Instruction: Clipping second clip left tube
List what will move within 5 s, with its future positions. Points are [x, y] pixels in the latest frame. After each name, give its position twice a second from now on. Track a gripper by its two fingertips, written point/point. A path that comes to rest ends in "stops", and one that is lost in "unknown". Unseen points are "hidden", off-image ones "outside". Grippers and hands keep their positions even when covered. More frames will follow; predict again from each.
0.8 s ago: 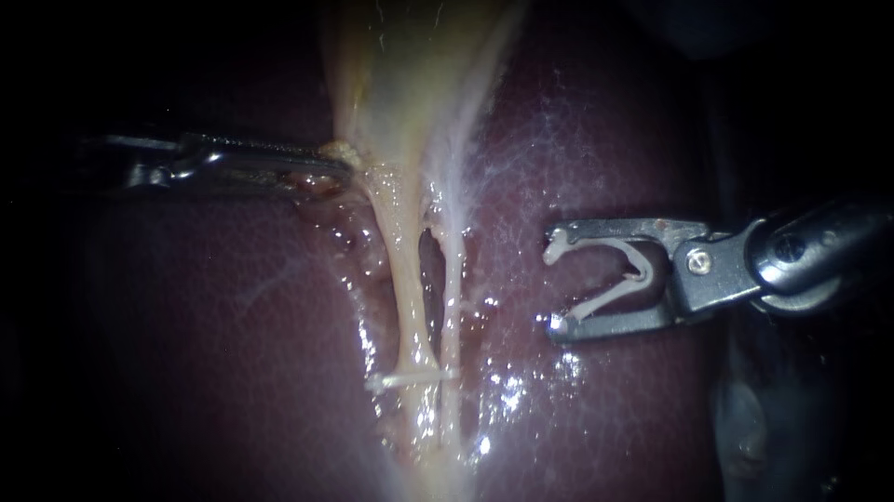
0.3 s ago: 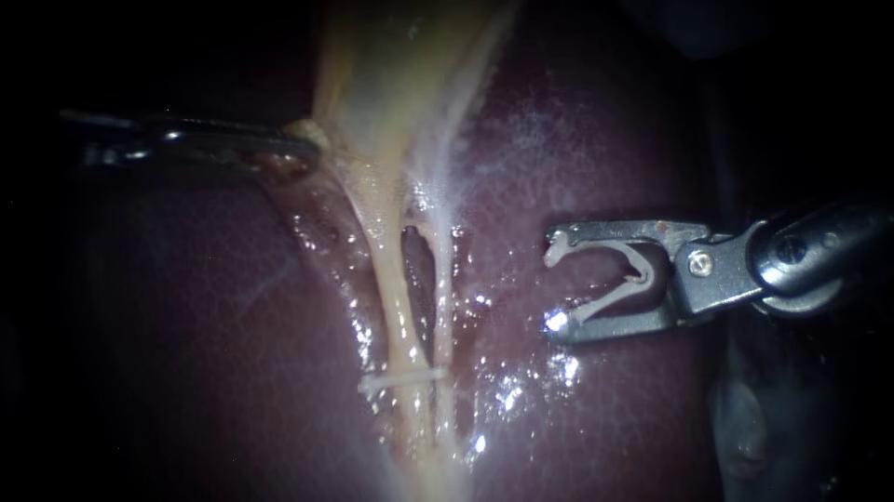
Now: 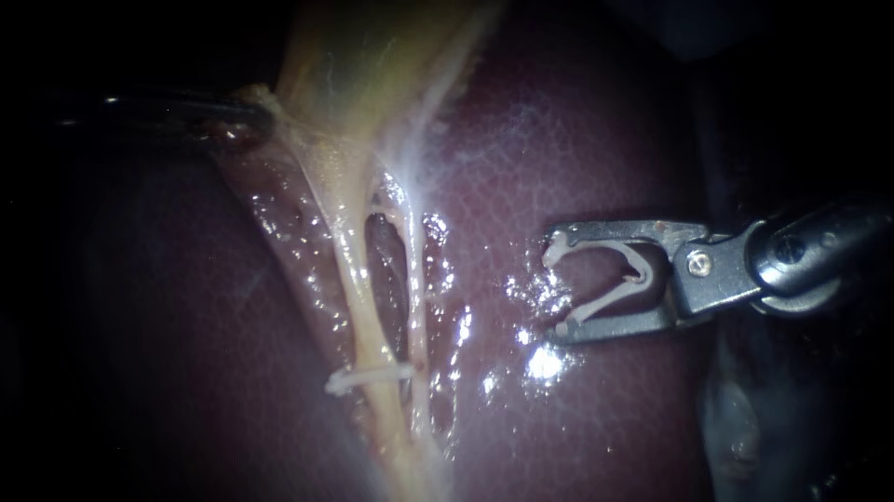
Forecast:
white surgical clip: [598, 276] [580, 283] [534, 302] [490, 315] [470, 317] [455, 319] [451, 321] [453, 324] [441, 326] [413, 340] [377, 364]
left gripper: [274, 117]/[270, 131] [278, 123]/[274, 138] [283, 127]/[279, 142] [285, 128]/[281, 142] [285, 129]/[281, 143] stops
right gripper: [546, 236]/[549, 336] [529, 240]/[529, 342] [485, 265]/[482, 360] [446, 281]/[436, 368] [427, 286]/[417, 369] [412, 289]/[404, 367] [409, 293]/[402, 371] [410, 295]/[404, 375] [399, 298]/[392, 375] [371, 314]/[368, 390] [334, 339]/[338, 416]

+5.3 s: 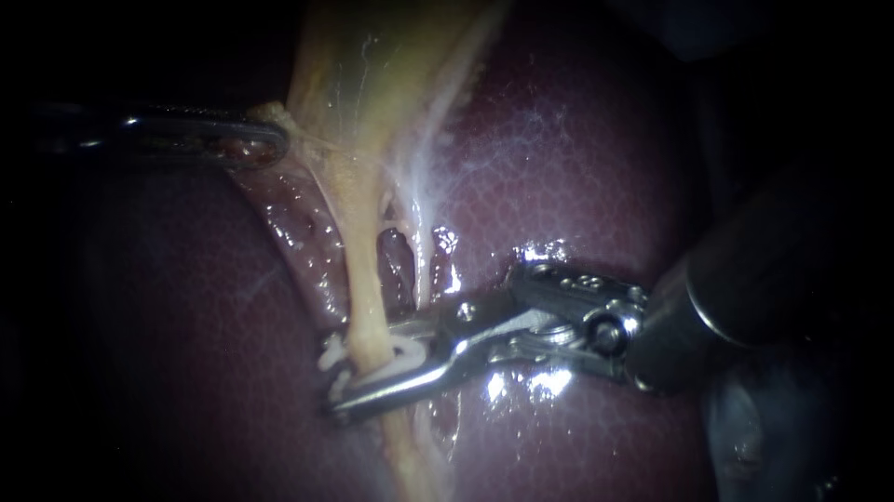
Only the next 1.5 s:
right gripper: [326, 336]/[331, 414] [330, 341]/[334, 412] [324, 351]/[327, 395] [316, 358]/[317, 381]

